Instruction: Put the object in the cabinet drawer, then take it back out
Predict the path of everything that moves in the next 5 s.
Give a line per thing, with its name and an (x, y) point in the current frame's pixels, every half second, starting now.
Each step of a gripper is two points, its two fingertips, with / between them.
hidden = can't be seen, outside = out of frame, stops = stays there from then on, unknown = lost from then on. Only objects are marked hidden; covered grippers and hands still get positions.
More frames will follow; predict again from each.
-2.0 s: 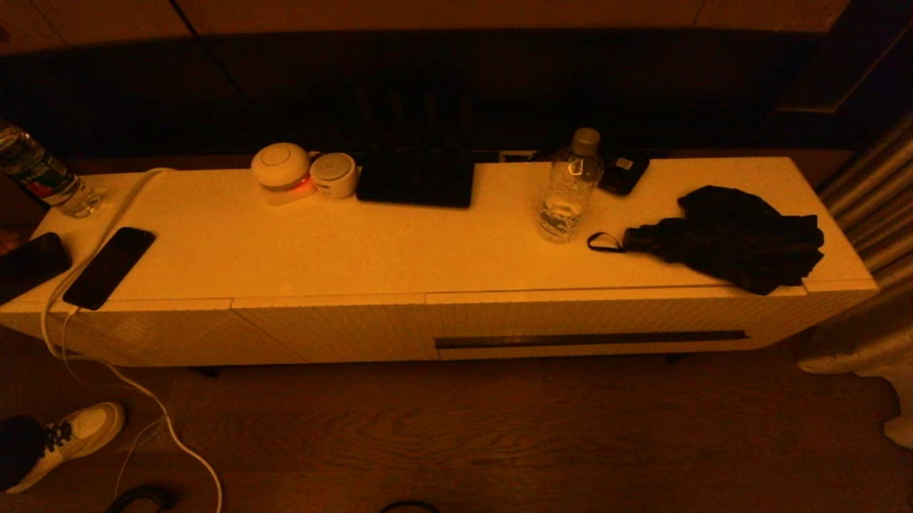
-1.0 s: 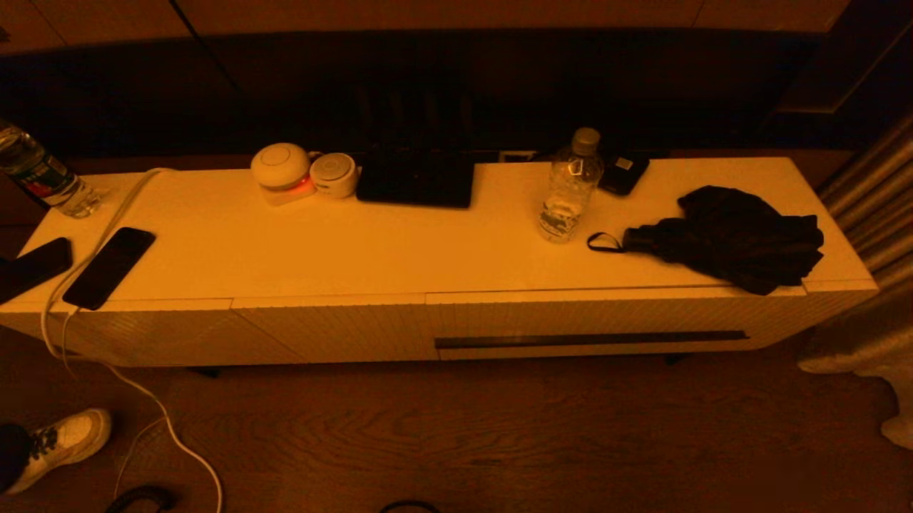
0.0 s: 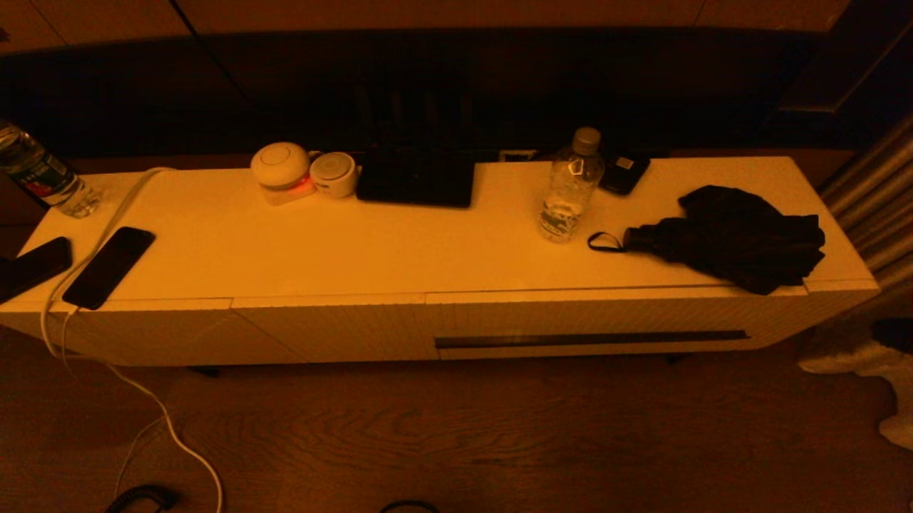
robot's right gripper: (874, 330)/(876, 328) (699, 354)/(699, 353) (647, 383)/(647, 382) (632, 403)/(632, 402) (632, 425)/(627, 397) (628, 438)/(620, 383) (623, 431)/(614, 370) (617, 419)/(610, 358) (613, 408)/(607, 347) (605, 400)/(600, 341) (598, 389)/(594, 333)

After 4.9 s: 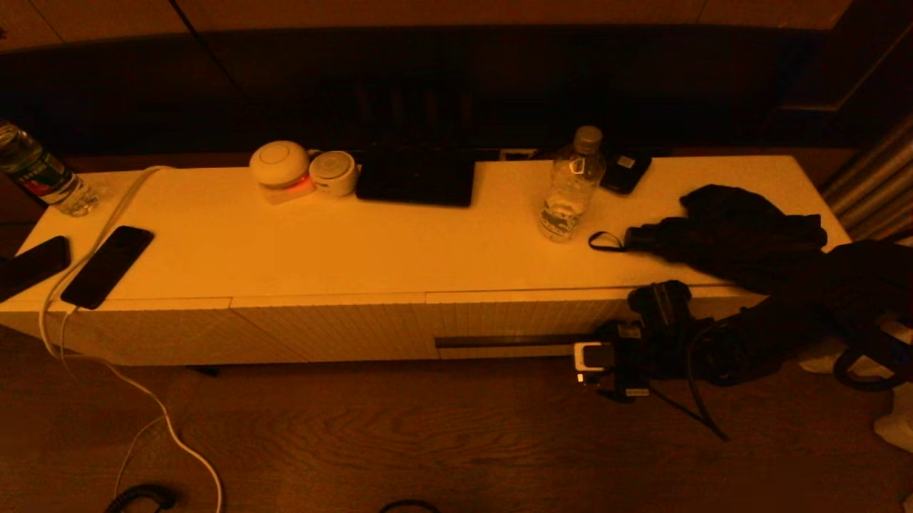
white cabinet drawer: (605, 322) (605, 322) (605, 323) (609, 330) (611, 335) (614, 340) stops
robot's right gripper: (598, 390)/(594, 333) (598, 392)/(595, 336) (599, 401)/(596, 345) (608, 426)/(601, 365) (628, 470)/(615, 400) (658, 476)/(648, 411) (706, 435)/(706, 433) (675, 405)/(676, 404) (640, 376)/(642, 376) (629, 354)/(631, 353) (628, 346)/(630, 346)

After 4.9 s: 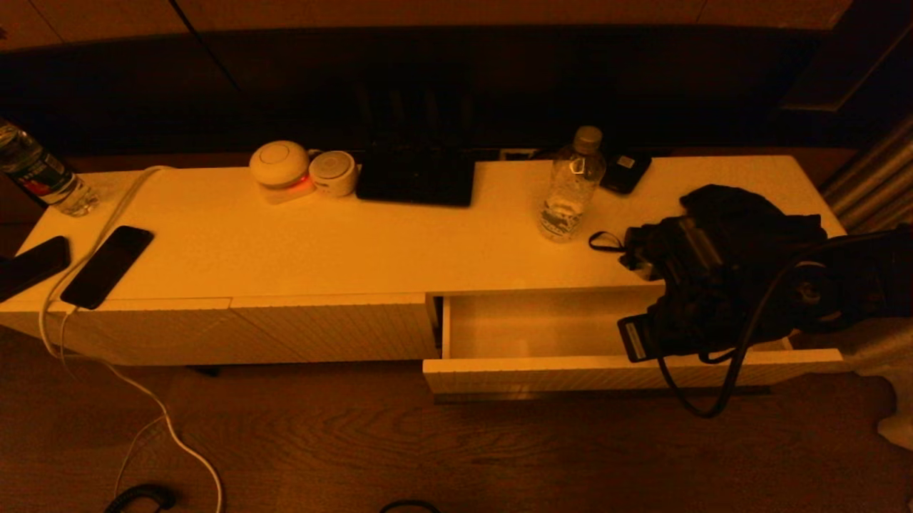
white cabinet drawer: (615, 343) (615, 345) (619, 353) (625, 372) (629, 385) stops
robot's right gripper: (628, 342)/(629, 342) (625, 358)/(626, 357) (627, 385)/(629, 384) (646, 430)/(648, 429) (658, 462)/(659, 462) (653, 437)/(654, 437) (688, 380)/(689, 380) (765, 386)/(767, 384) (817, 362)/(818, 360) (800, 334)/(800, 332) (780, 350)/(772, 301)

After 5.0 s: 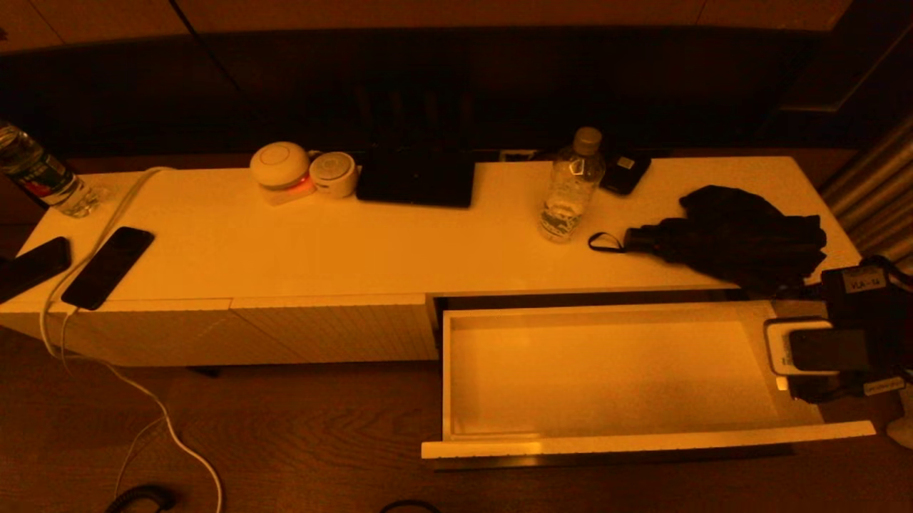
robot's right gripper: (780, 350)/(772, 301) (761, 333)/(748, 265) (739, 310)/(727, 242) (728, 291)/(720, 224) (717, 286)/(714, 220) (707, 276)/(709, 211) (701, 268)/(709, 206) (698, 267)/(707, 205) (695, 264)/(706, 203) (693, 255)/(704, 205) (695, 248)/(701, 220)

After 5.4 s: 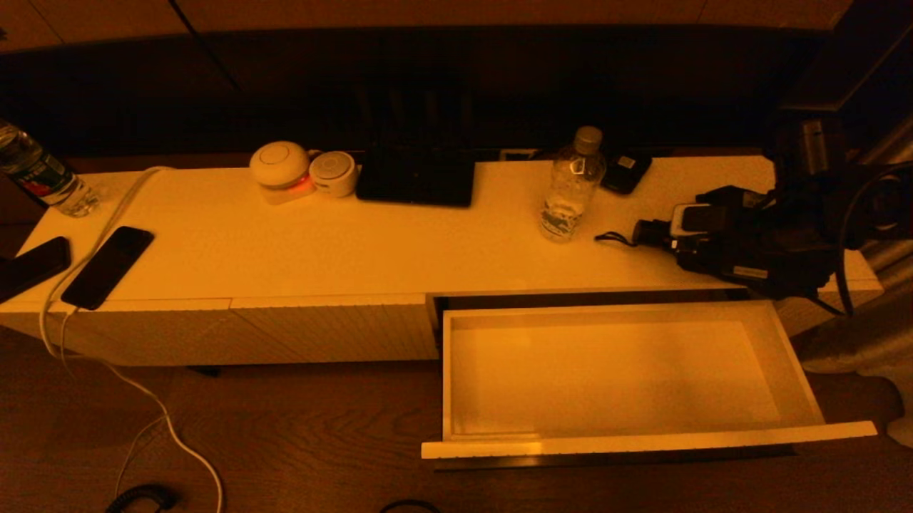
black folded umbrella: (745, 244) (769, 284) (760, 308) (748, 331) (736, 353) (740, 361) (732, 368) (711, 370) stops
robot's right gripper: (708, 257)/(713, 229) (742, 303)/(746, 268) (737, 363)/(738, 324) (707, 368)/(710, 335) (713, 365)/(711, 334) (717, 376)/(712, 346) (712, 383)/(706, 352) (717, 386)/(710, 332) (753, 371)/(773, 301) (734, 335)/(789, 288) (648, 248)/(710, 234)

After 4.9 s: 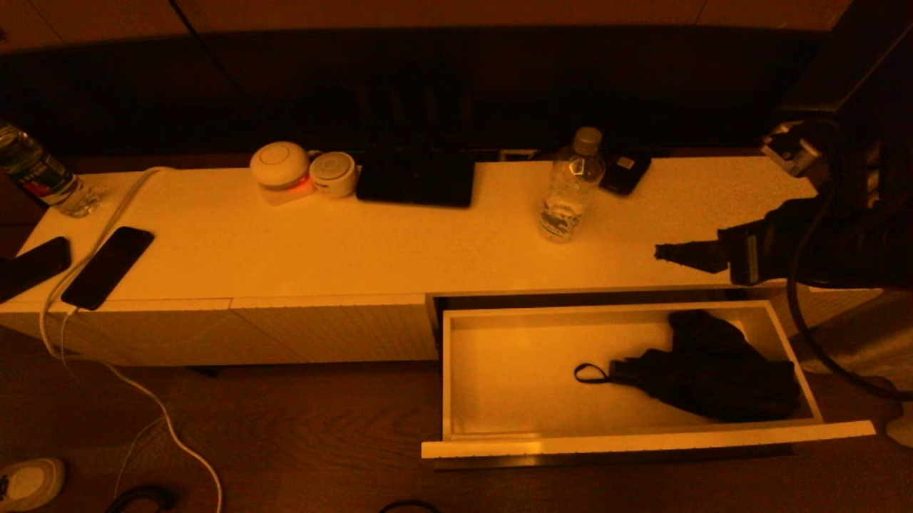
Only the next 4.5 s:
clear plastic water bottle: (571, 188) (571, 188) (571, 188) (571, 188) (571, 188) (572, 187) (573, 185) (579, 214) (584, 243) (604, 285)
robot's right gripper: (657, 252)/(719, 238) (603, 241)/(665, 225) (574, 230)/(636, 213) (553, 217)/(615, 203) (541, 212)/(602, 197) (537, 199)/(596, 188) (537, 193)/(591, 186) (546, 201)/(577, 196) (548, 246)/(576, 231) (591, 319)/(608, 287)

